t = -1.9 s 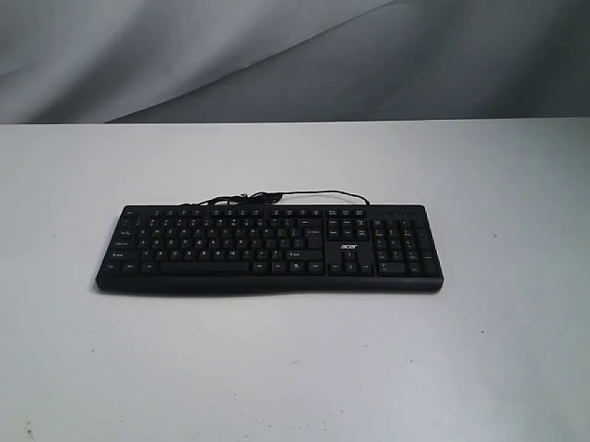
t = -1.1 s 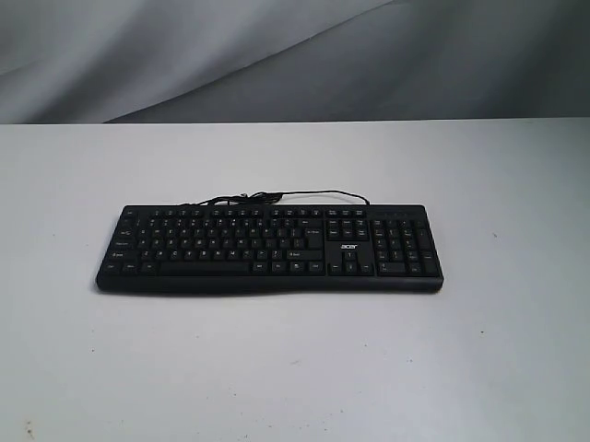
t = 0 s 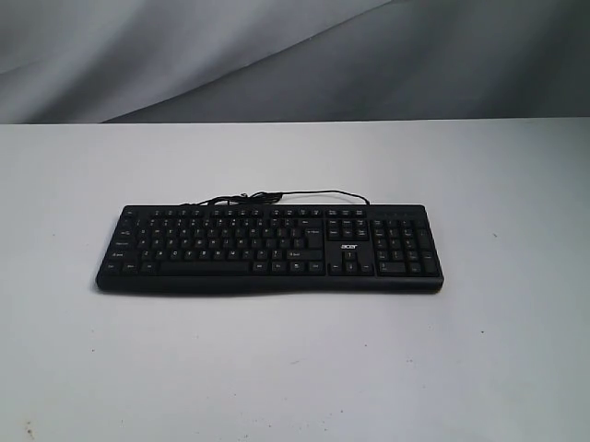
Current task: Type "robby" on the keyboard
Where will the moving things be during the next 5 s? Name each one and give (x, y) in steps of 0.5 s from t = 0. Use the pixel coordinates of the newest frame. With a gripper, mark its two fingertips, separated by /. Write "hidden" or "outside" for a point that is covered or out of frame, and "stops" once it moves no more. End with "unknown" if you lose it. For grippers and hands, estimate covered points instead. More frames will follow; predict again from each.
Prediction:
robot's right gripper: outside outside (468, 111)/(468, 111) (238, 229)/(238, 229) (163, 209)/(163, 209) (175, 221)/(175, 221) (178, 227)/(178, 227) (178, 225)/(178, 225) (179, 222)/(179, 222) (221, 215)/(221, 215) (246, 216)/(246, 216)

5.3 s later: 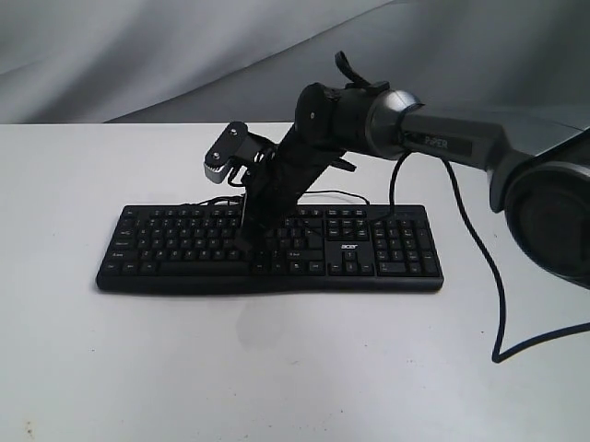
robot's right gripper: (244, 223)/(244, 223) (246, 223)/(246, 223) (201, 222)/(201, 222) (196, 242)/(196, 242) (197, 240)/(197, 240) (197, 243)/(197, 243) (196, 241)/(196, 241) (195, 240)/(195, 240) (196, 245)/(196, 245) (193, 233)/(193, 233) (212, 207)/(212, 207)

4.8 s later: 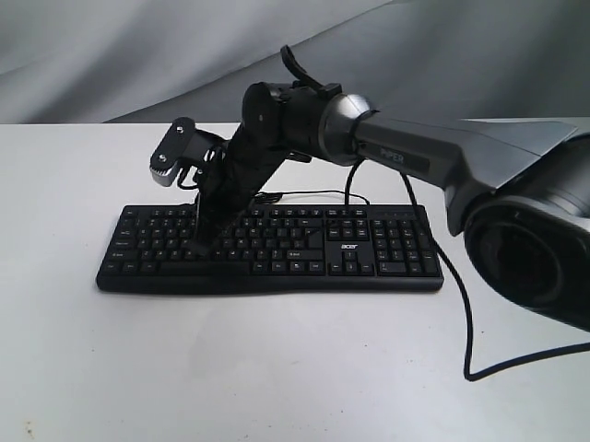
robot's right gripper: (202, 220)/(202, 220) (209, 203)/(209, 203) (206, 211)/(206, 211) (204, 217)/(204, 217) (206, 223)/(206, 223) (206, 227)/(206, 227) (200, 155)/(200, 155) outside (540, 9)/(540, 9) outside outside

